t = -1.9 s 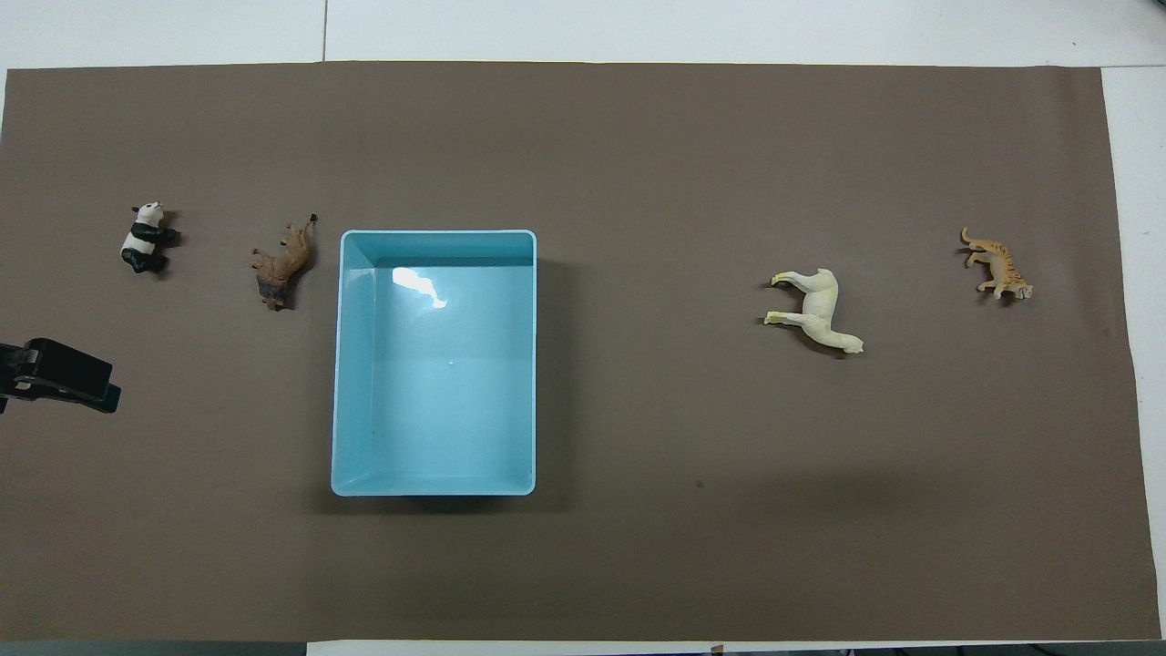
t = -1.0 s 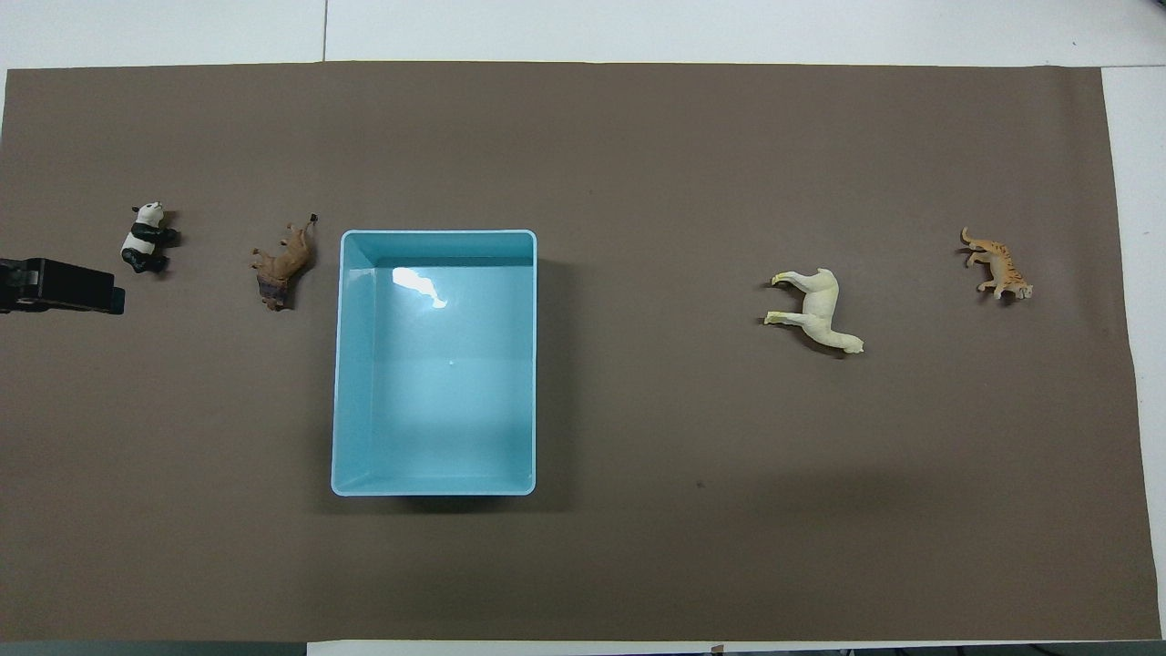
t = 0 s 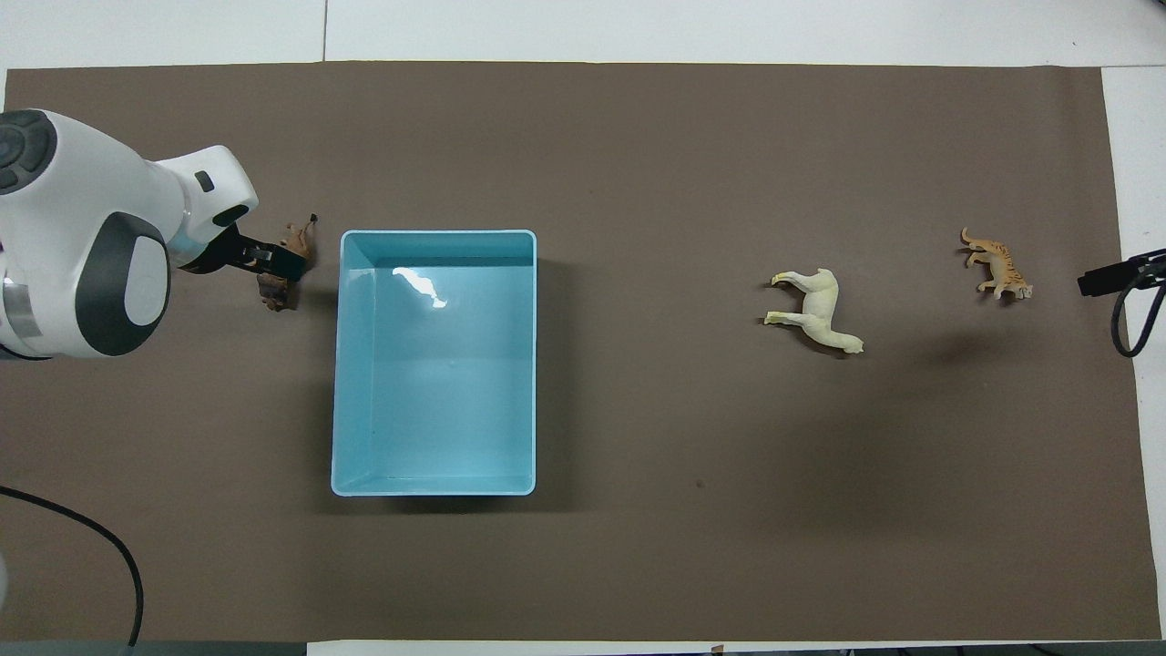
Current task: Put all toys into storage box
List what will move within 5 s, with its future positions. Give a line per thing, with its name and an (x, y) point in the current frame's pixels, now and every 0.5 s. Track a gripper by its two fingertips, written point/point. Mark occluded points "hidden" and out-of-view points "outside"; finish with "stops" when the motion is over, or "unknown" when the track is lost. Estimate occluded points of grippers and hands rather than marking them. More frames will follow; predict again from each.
brown toy lion: (281, 266) (281, 266) (281, 265) (271, 261) (248, 259) (310, 309) (437, 356) stops
orange toy tiger: (997, 266) (997, 266) (997, 266) (997, 266) (995, 266) (995, 262) (1023, 224) (767, 280) hidden hidden hidden
robot's left gripper: (288, 268)/(221, 253) (292, 267)/(231, 247) (297, 261)/(237, 241) (284, 260)/(257, 251) (241, 235)/(218, 229) (325, 284)/(297, 282) (403, 317)/(344, 316) (254, 266)/(174, 252) (106, 250)/(35, 225) (155, 241)/(91, 220) (159, 251)/(97, 233)
robot's right gripper: (1163, 266)/(1085, 284) (1075, 252)/(1010, 277) (1037, 251)/(980, 279) (1027, 253)/(974, 282) (1007, 260)/(971, 278) (1003, 259)/(984, 268) (1037, 225)/(1015, 232) (828, 232)/(797, 229) (515, 380)/(486, 371) (462, 397)/(425, 383) (560, 369)/(485, 335)

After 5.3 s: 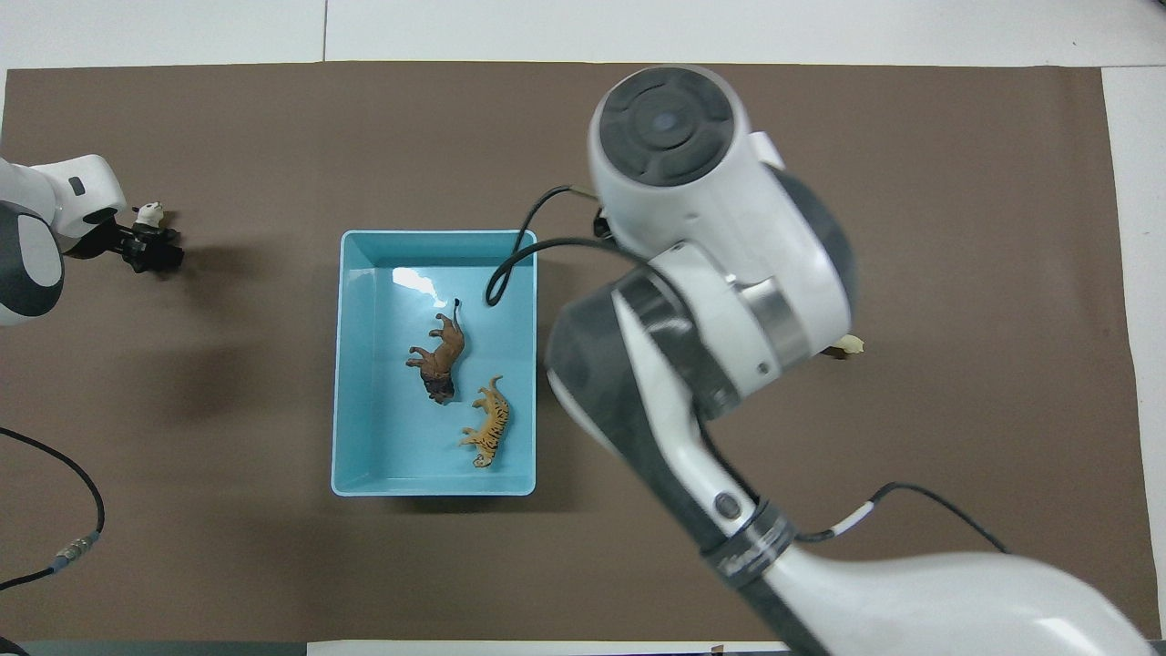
toy panda: (146, 239) (148, 236) (156, 204) (325, 268) (447, 358) hidden hidden hidden (472, 384) stops
cream toy llama: (816, 310) (816, 310) (816, 310) (816, 310) (823, 293) (681, 308) (479, 338) (451, 334) (484, 309) stops
robot's left gripper: (166, 253)/(105, 234) (159, 247)/(125, 237) (171, 216)/(132, 211) (366, 271)/(320, 274) (433, 319)/(355, 324) (274, 244)/(186, 249) (130, 273)/(25, 288) (69, 290)/outside (91, 281)/outside (113, 280)/(6, 284) (154, 310)/(51, 309)
robot's right gripper: (707, 279)/(630, 246) (861, 265)/(793, 243) (864, 300)/(799, 284) (838, 302)/(782, 290) (824, 299)/(797, 294) (719, 269)/(685, 258) (471, 339)/(438, 328) (462, 357)/(407, 333) (529, 333)/(456, 289) (880, 188)/(795, 158) (1057, 196)/(967, 190)

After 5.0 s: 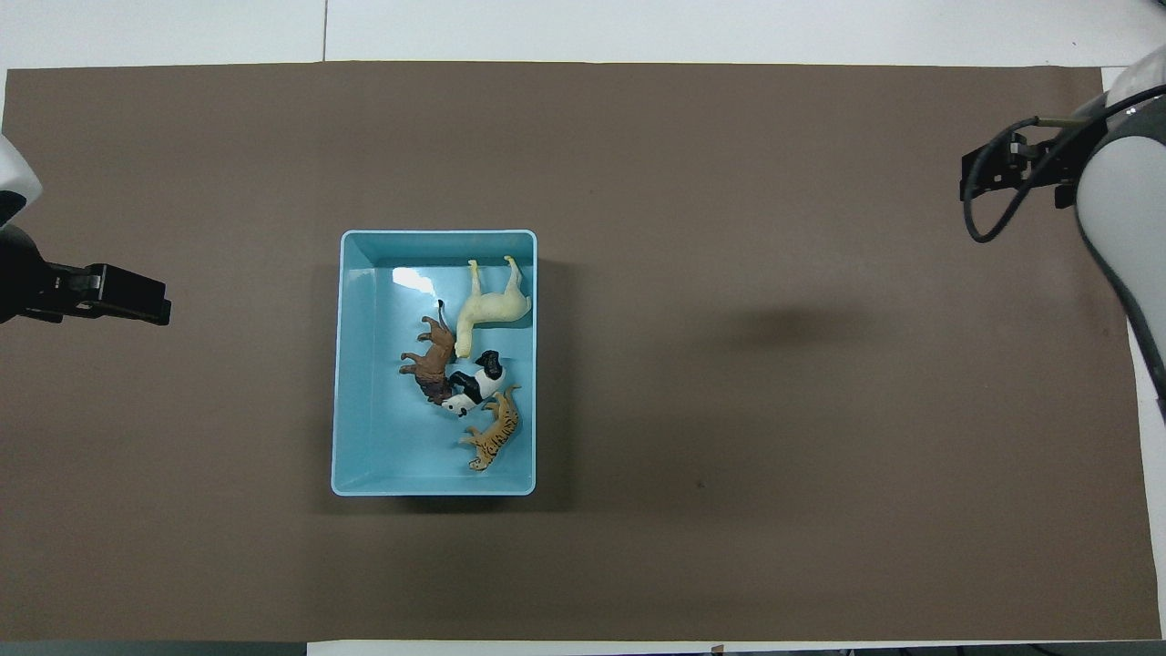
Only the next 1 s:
robot's right gripper: (1051, 195)/(962, 188) outside/(1094, 267) outside/(1131, 312)

